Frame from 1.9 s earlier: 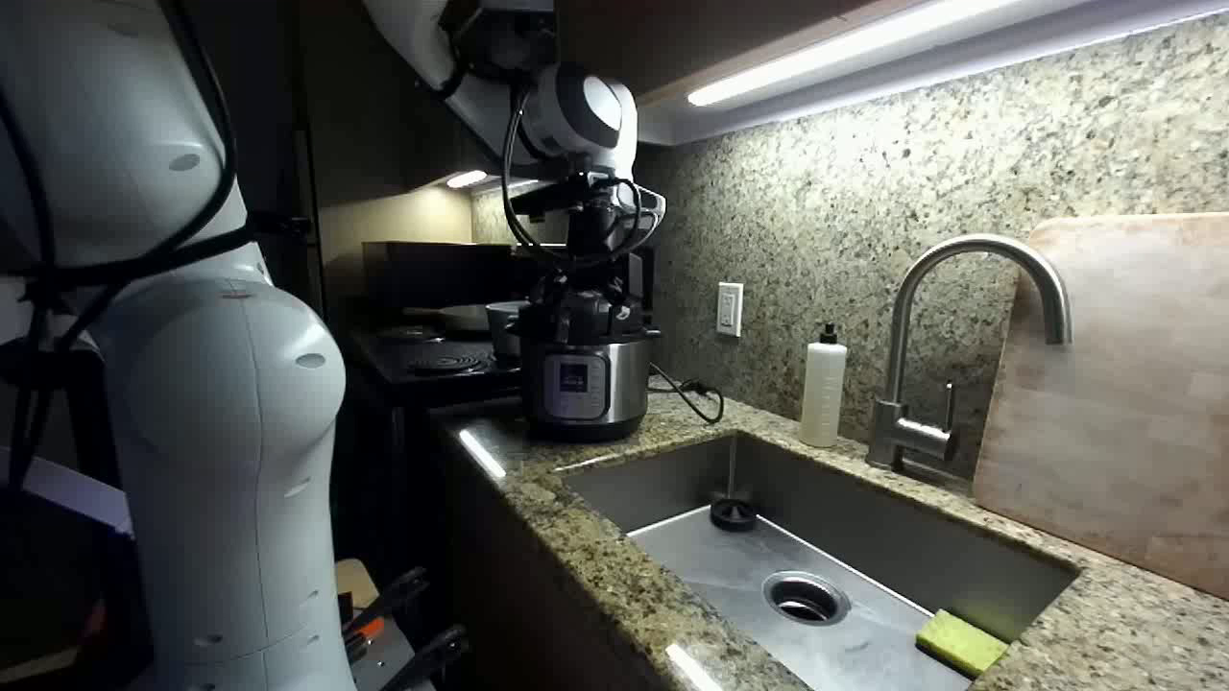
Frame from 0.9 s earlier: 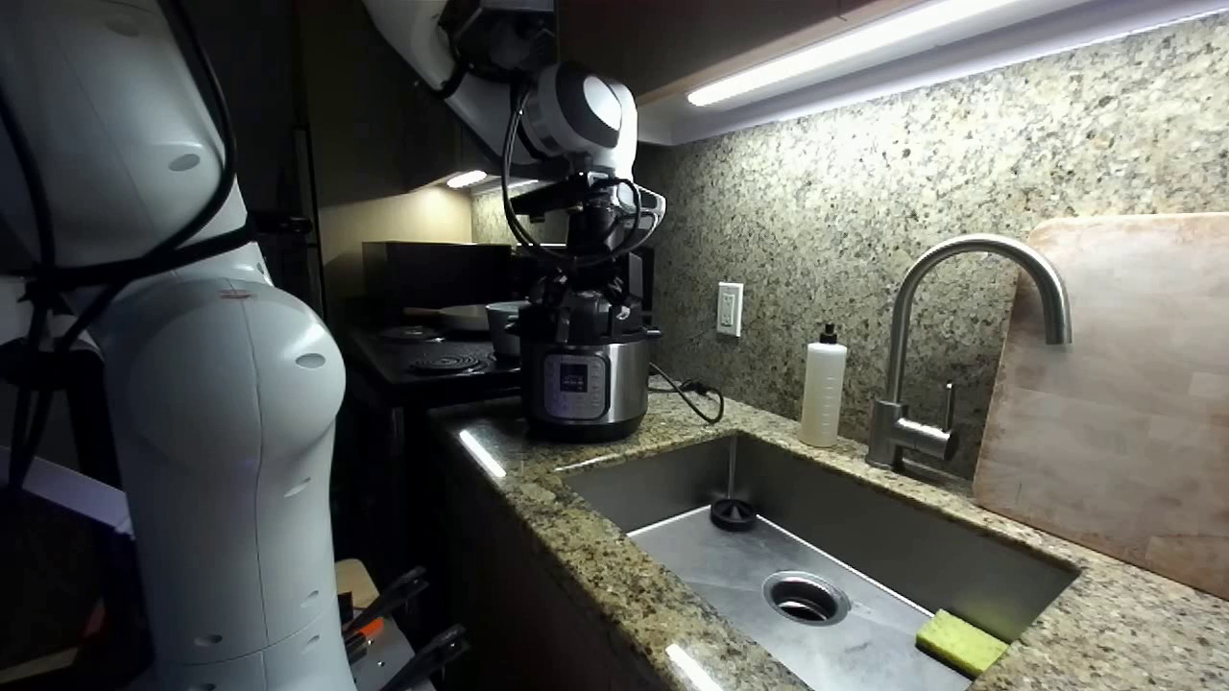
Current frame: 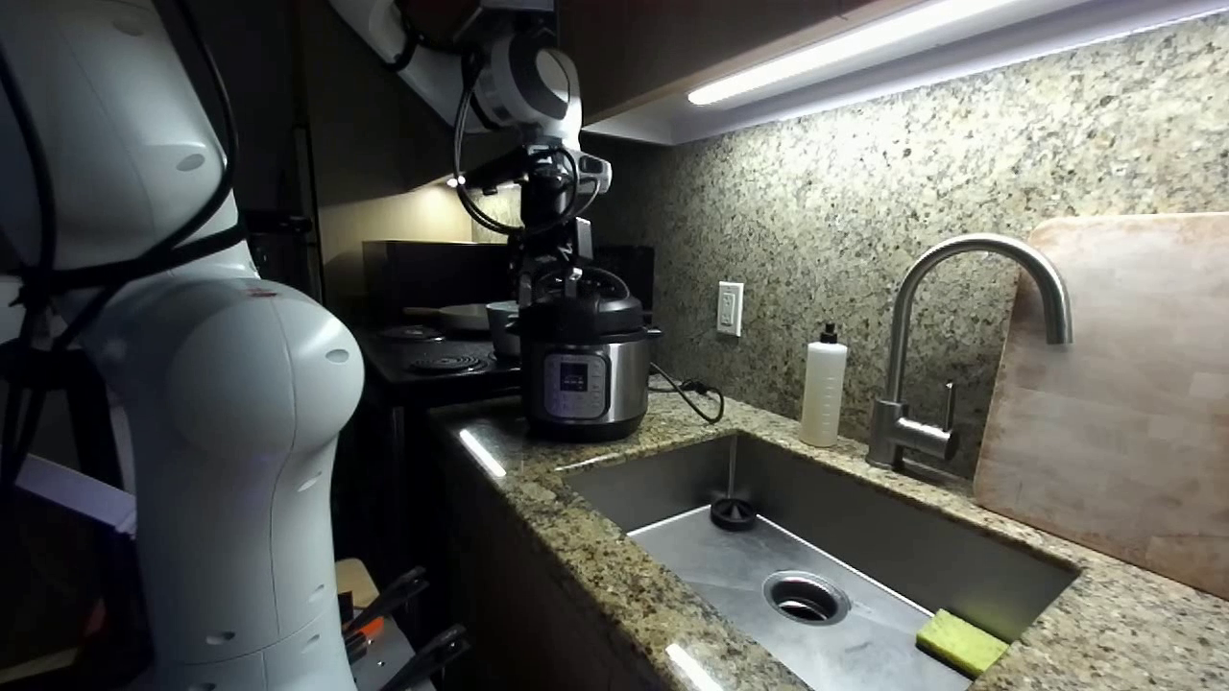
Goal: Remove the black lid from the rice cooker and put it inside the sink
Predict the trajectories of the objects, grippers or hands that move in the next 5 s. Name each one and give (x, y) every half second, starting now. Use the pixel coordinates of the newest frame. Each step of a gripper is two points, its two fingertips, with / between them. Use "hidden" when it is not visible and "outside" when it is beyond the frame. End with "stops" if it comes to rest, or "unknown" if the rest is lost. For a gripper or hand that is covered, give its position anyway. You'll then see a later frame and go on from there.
gripper: (568, 298)/(527, 305) (541, 258)/(509, 268) (505, 263)/(495, 266) (494, 266)/(501, 260) (500, 264)/(515, 255) (517, 267)/(534, 263) (533, 264)/(551, 263) (553, 273)/(567, 273) (558, 288)/(568, 289) stops

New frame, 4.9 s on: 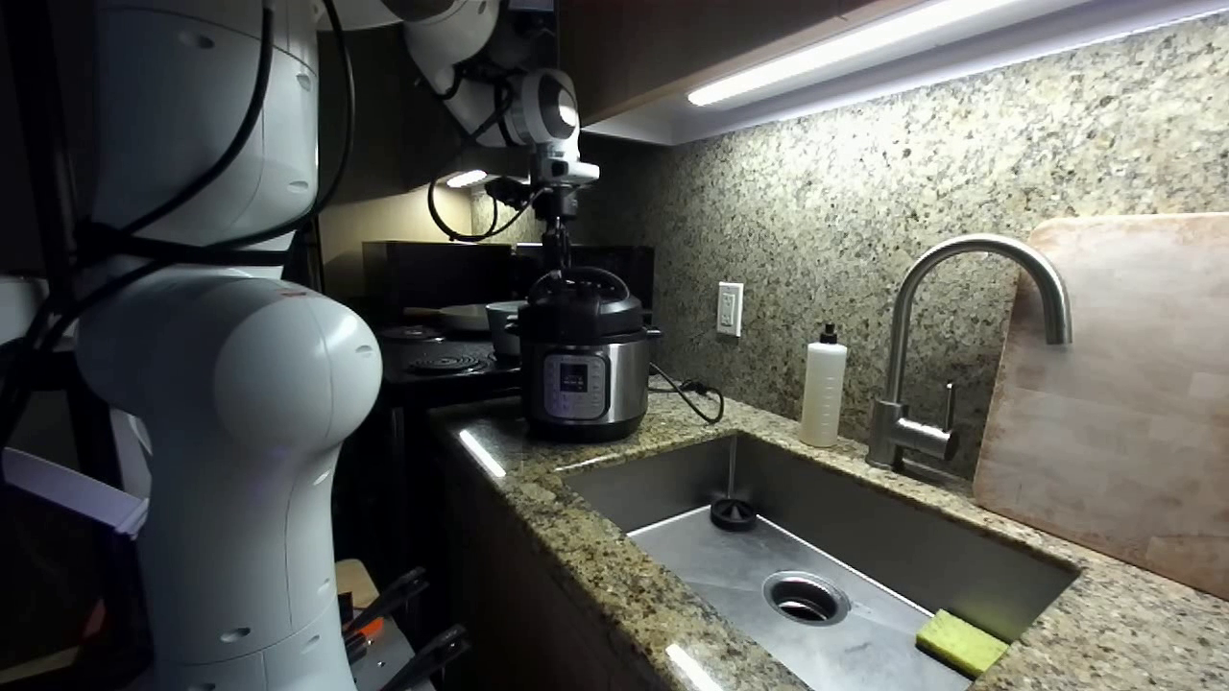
black cooker lid: (582, 311) (578, 306) (578, 301) (578, 294) (580, 282) (580, 271) (593, 274) (607, 277) (620, 280) (629, 292) (636, 306)
gripper: (560, 292)/(562, 292) (560, 286)/(562, 286) (565, 281)/(566, 281) (568, 273)/(568, 273) (570, 257)/(571, 257) (577, 245)/(577, 245) (586, 243)/(586, 243) (605, 247)/(605, 247) (619, 257)/(619, 257) (633, 260)/(633, 261) (634, 275)/(635, 275)

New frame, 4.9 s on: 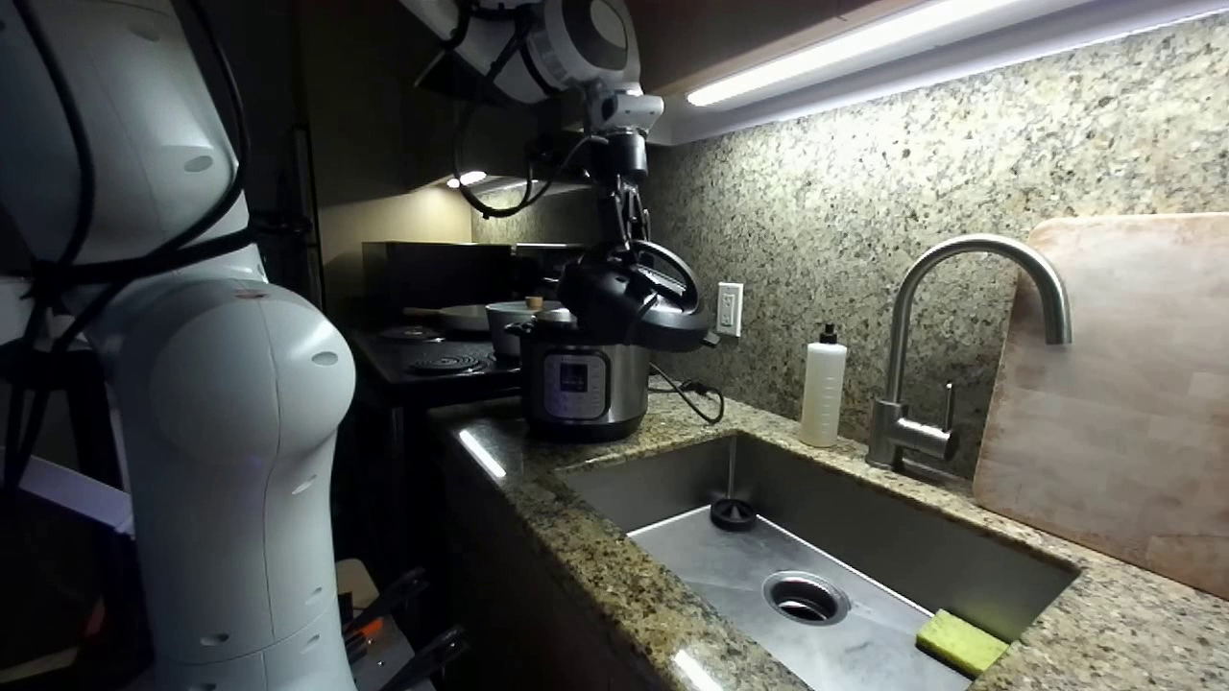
black cooker lid: (636, 301) (640, 335) (645, 361) (661, 385) (691, 404) (724, 423) (755, 435) (786, 452) (816, 483) (843, 528) (871, 574)
gripper: (634, 272)/(635, 272) (640, 301)/(641, 302) (641, 329)/(642, 329) (655, 351)/(656, 351) (679, 369)/(681, 369) (714, 386)/(715, 386) (746, 402)/(747, 402) (780, 417)/(781, 417) (804, 449)/(805, 449) (820, 482)/(821, 482) (863, 549)/(864, 549)

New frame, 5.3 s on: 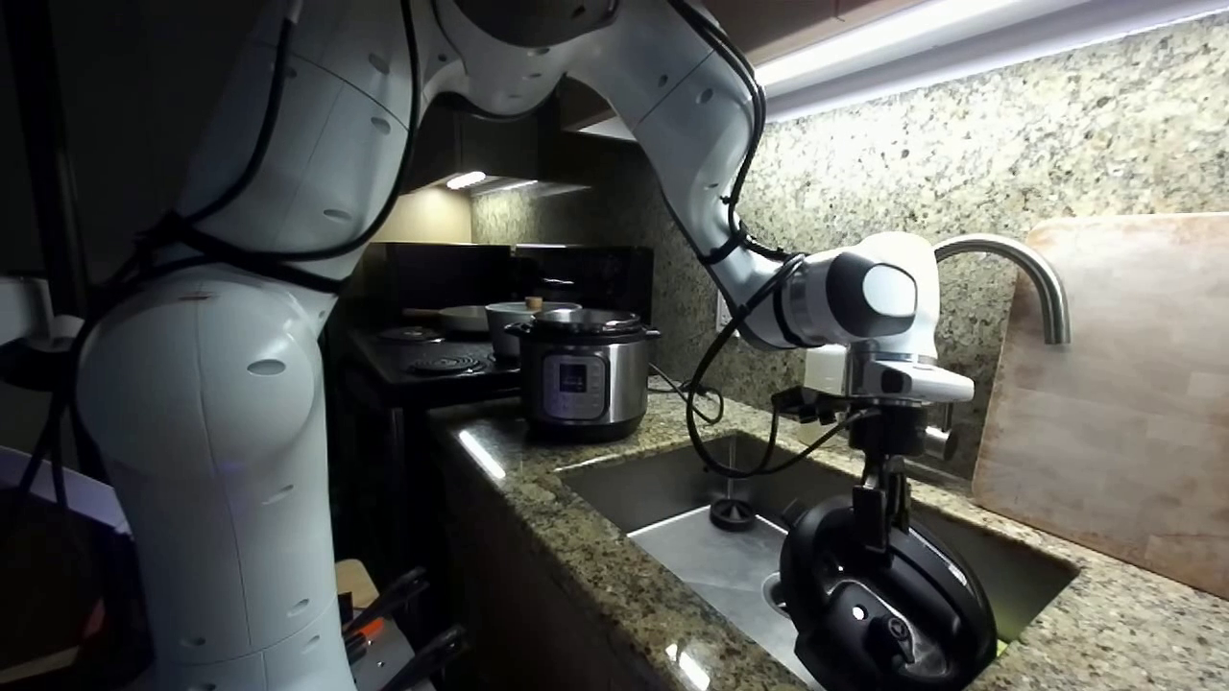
black cooker lid: (885, 599) (886, 601) (887, 603) (883, 605) (871, 609) (863, 612) (865, 608) stops

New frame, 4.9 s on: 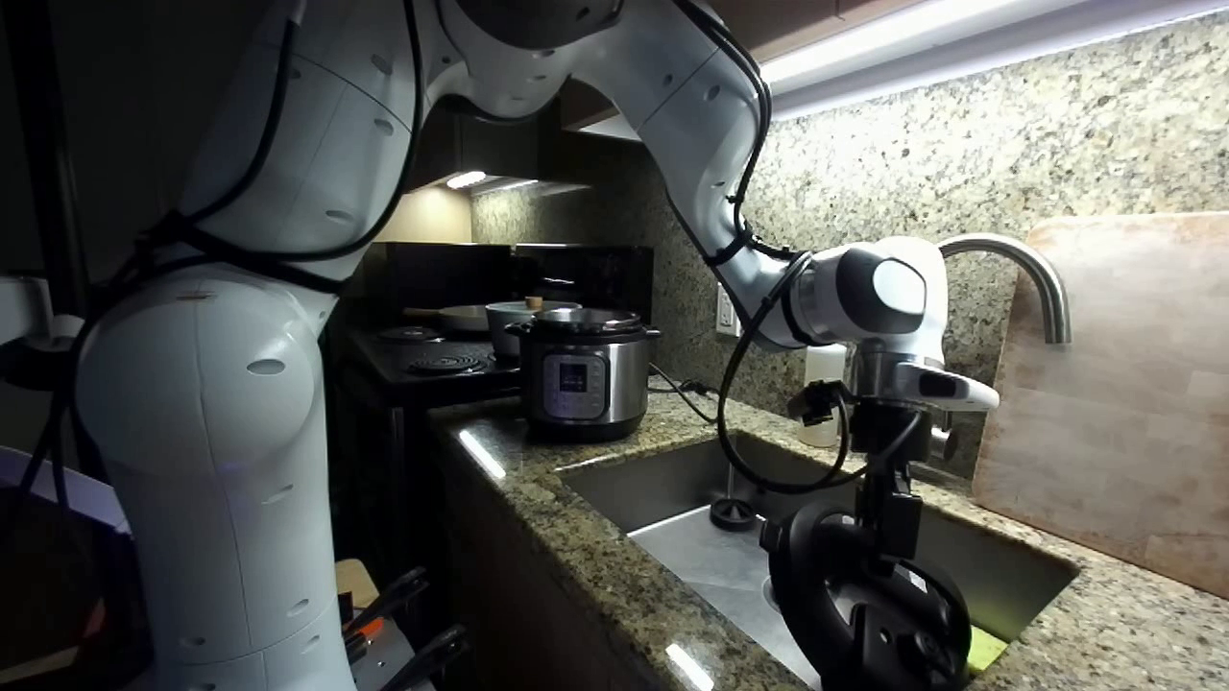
black cooker lid: (870, 605) (870, 605) (870, 605) (862, 615) (855, 626) (815, 616) (778, 596) (784, 602) (799, 628) stops
gripper: (881, 588)/(880, 587) (881, 588)/(880, 587) (881, 588)/(880, 587) (881, 588)/(880, 588) (870, 617)/(867, 615) (805, 586)/(803, 585) (774, 563)/(773, 562) (776, 566)/(775, 566) (778, 581)/(774, 578) (804, 568)/(794, 562) (815, 543)/(796, 536)

